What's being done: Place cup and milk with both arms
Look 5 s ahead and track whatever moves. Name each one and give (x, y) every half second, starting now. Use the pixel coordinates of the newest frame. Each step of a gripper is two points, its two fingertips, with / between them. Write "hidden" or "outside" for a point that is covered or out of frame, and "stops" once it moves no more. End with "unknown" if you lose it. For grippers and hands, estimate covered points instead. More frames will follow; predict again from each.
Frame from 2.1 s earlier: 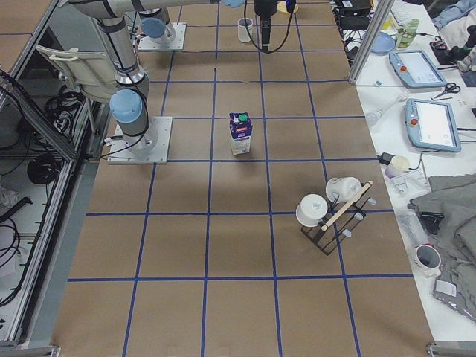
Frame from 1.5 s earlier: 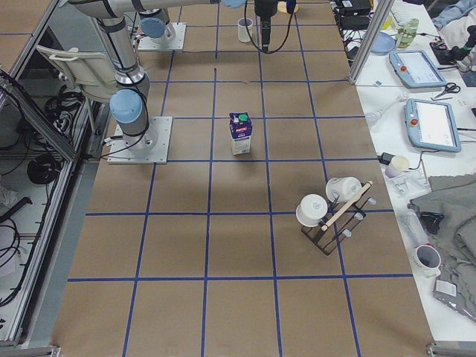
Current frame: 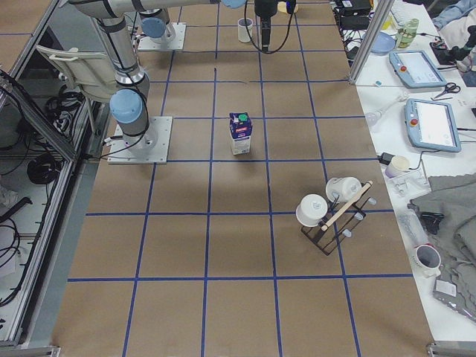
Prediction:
white cup: (245, 30) (245, 30) (245, 30) (245, 30) (245, 30) (245, 30) (248, 29) (257, 27) (265, 27) (273, 36) (275, 47)
left gripper: outside outside outside outside (243, 15)/(248, 15) (242, 21)/(248, 21) (246, 23)/(251, 23) (254, 20)/(259, 20) (263, 20)/(267, 20) (270, 28)/(275, 28) (273, 39)/(278, 39)

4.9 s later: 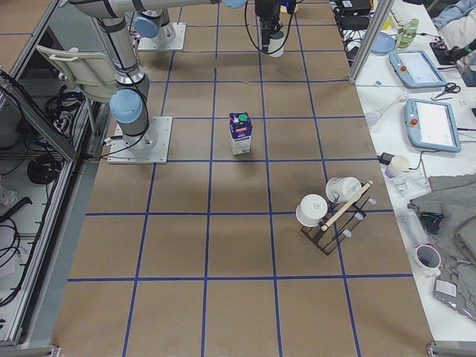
white cup: (276, 45) (272, 54) (269, 64) (266, 71) hidden hidden (266, 72) hidden hidden (266, 72) (266, 72)
blue and white milk carton: (240, 134) (240, 134) (240, 134) (240, 134) (240, 134) (240, 134) (240, 134) (247, 131) (254, 128) (275, 102) (275, 90)
left gripper: (274, 36)/(279, 36) (270, 46)/(275, 46) (267, 56)/(272, 56) (265, 61)/(270, 61) (268, 49)/(274, 49) (271, 38)/(278, 38) (276, 15)/(281, 15) outside outside outside outside
right gripper: (266, 53)/(266, 47) (265, 55)/(265, 49) (265, 58)/(265, 52) (264, 65)/(264, 59) (259, 92)/(259, 85) (255, 119)/(255, 111) (246, 128)/(244, 119) (249, 124)/(248, 116) (255, 118)/(254, 112) (276, 90)/(275, 85) (276, 79)/(276, 74)

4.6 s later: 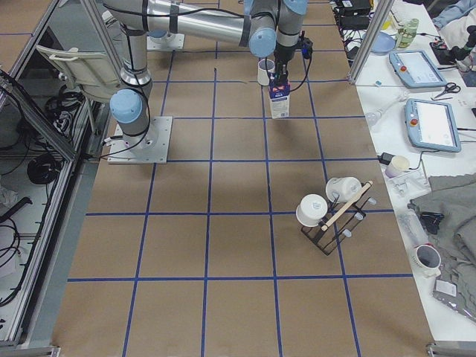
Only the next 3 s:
blue and white milk carton: (279, 97) (274, 89) (270, 80) stops
right gripper: (280, 86)/(279, 80) (275, 77)/(275, 72) (271, 69)/(271, 64) (269, 65)/(269, 61) (268, 66)/(268, 60) (261, 55)/(261, 49) (253, 44)/(253, 38)

